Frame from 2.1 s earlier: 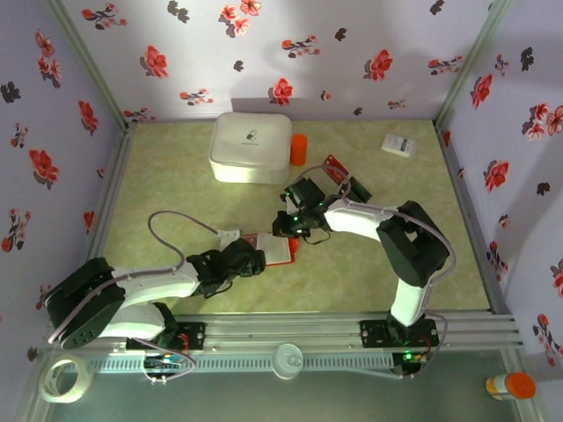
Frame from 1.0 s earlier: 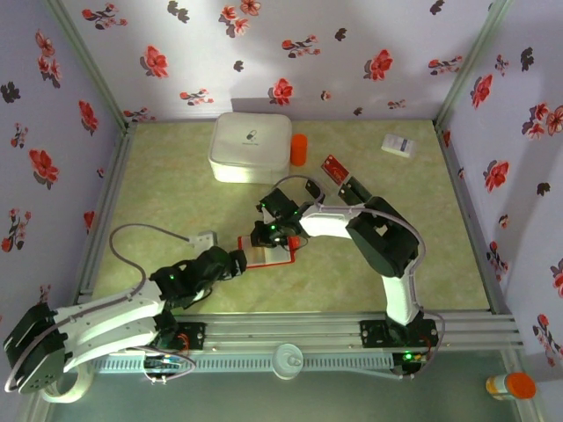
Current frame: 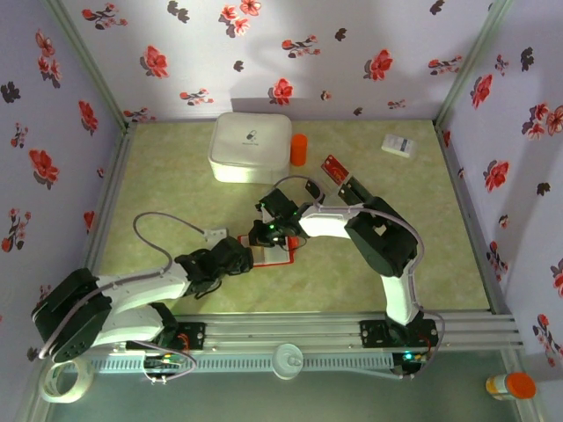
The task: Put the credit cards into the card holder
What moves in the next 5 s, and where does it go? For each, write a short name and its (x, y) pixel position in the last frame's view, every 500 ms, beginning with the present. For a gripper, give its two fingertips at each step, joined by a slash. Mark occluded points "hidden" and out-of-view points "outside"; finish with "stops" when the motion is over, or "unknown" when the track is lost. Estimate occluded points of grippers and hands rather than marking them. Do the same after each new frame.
black credit card: (314, 189) (314, 189) (314, 190) (315, 191) (311, 187) (307, 183) (298, 186) (269, 221) (258, 235) (254, 239) (253, 239)
robot's left gripper: (215, 259)/(245, 254) (215, 260)/(245, 255) (215, 261)/(244, 255) (214, 261)/(243, 254) (212, 263)/(242, 255) (212, 263)/(241, 256) (210, 264)/(239, 257) (208, 266)/(238, 258) (204, 269)/(234, 261) (205, 267)/(235, 260) (213, 263)/(243, 258)
robot's right gripper: (251, 244)/(252, 244) (257, 231)/(261, 232) (297, 190)/(308, 189) (312, 189)/(322, 185) (314, 190)/(319, 187) (314, 189)/(315, 189) (296, 183)/(296, 183) (272, 228)/(272, 228) (262, 235)/(263, 235) stops

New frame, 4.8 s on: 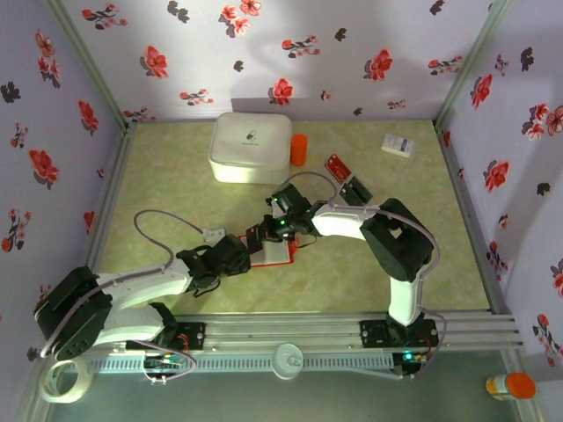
black credit card: (253, 239) (253, 239) (261, 239) (265, 239) (267, 238) stops
robot's right gripper: (259, 238)/(259, 238) (259, 238)/(259, 238) (266, 231)/(266, 231) (270, 238)/(270, 238) (270, 238)/(270, 238) (271, 237)/(271, 237) (280, 237)/(280, 237) (275, 236)/(275, 237) (276, 237)/(277, 237) (274, 233)/(275, 233) (275, 238)/(276, 238)

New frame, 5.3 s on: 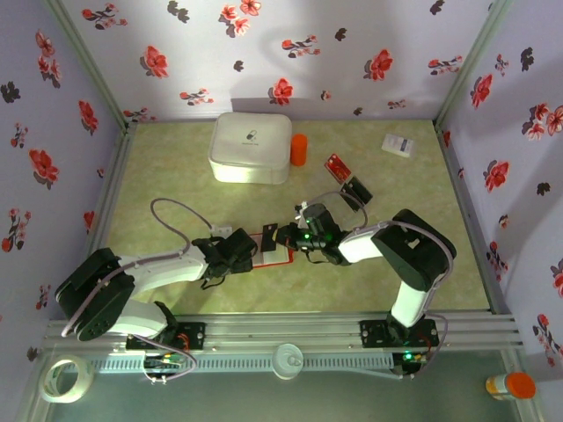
black credit card: (269, 237) (268, 237) (267, 239) (266, 242) (266, 245) (266, 247) (266, 249) (264, 249) (264, 250) (262, 250) (257, 251)
robot's right gripper: (274, 237)/(275, 237) (273, 237)/(273, 238) (273, 238)/(273, 238) (272, 241)/(272, 241) (272, 245)/(272, 245) (273, 248)/(273, 248) (273, 249)/(273, 249) (269, 249)/(270, 249) (278, 245)/(281, 245) (272, 248)/(273, 248) (261, 252)/(261, 252)

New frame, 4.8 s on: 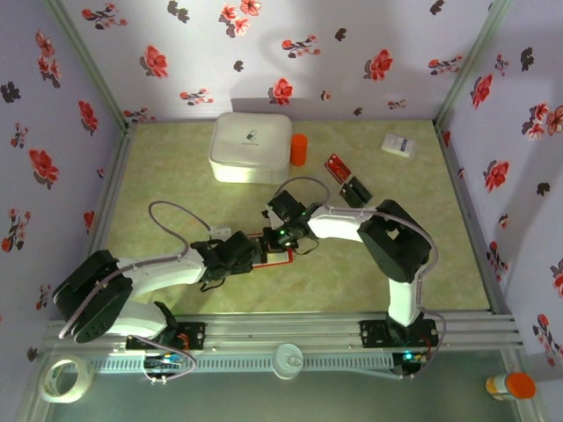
robot's left gripper: (212, 263)/(243, 259) (205, 260)/(236, 254) (204, 263)/(235, 258) (204, 263)/(235, 258) (204, 263)/(235, 257) (205, 262)/(235, 253) (200, 267)/(230, 257) stops

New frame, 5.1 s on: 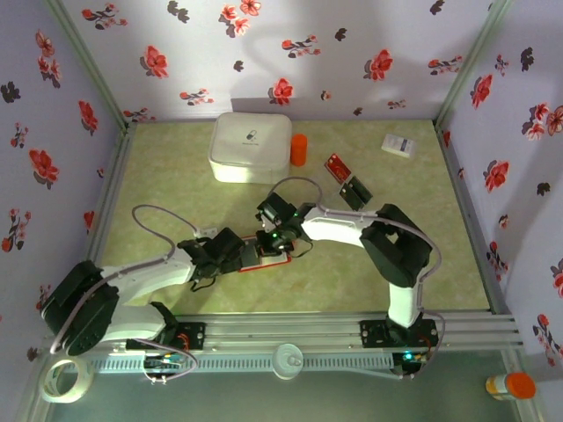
black credit card: (249, 253) (249, 253) (249, 253) (249, 253) (247, 252) (248, 252) (256, 249) hidden hidden hidden (259, 248)
robot's left gripper: (201, 265)/(232, 258) (203, 249)/(233, 240) (223, 238)/(251, 230) (232, 238)/(259, 230) (231, 243)/(258, 235) (232, 242)/(259, 235) (251, 230)/(275, 223) (269, 231)/(291, 223) (273, 234)/(294, 225) (259, 221)/(279, 208) (206, 220)/(225, 200)
robot's right gripper: (260, 254)/(260, 254) (279, 230)/(291, 230) (288, 238)/(304, 238) (295, 241)/(296, 241) (295, 242)/(295, 242) (294, 242)/(294, 242) (293, 242)/(293, 242) (293, 242)/(301, 242) (302, 236)/(313, 237) (287, 233)/(295, 234) (244, 234)/(251, 234)

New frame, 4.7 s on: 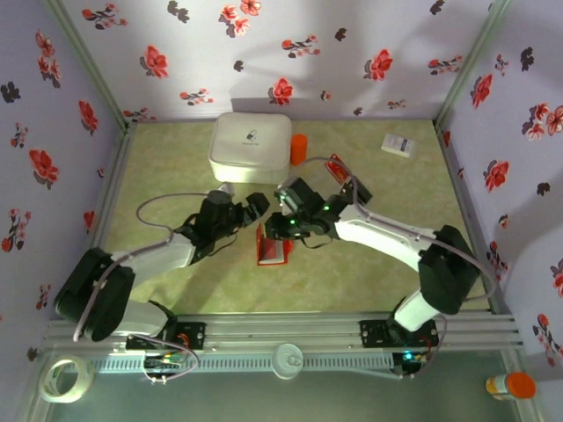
robot's left gripper: (247, 215)/(266, 201) (197, 228)/(216, 208) (198, 238)/(223, 223) (221, 244)/(249, 237) (233, 250)/(262, 247) (237, 252)/(266, 250) (237, 252)/(267, 251) (238, 252)/(268, 251) (237, 250)/(267, 249) (235, 245)/(266, 244) (235, 250)/(265, 250)
robot's right gripper: (269, 233)/(276, 232) (240, 236)/(245, 235) (264, 246)/(269, 246) (278, 249)/(282, 249) (279, 249)/(283, 249) (280, 243)/(285, 243) (284, 245)/(288, 245) (283, 248)/(286, 248) (282, 255)/(284, 255) stops

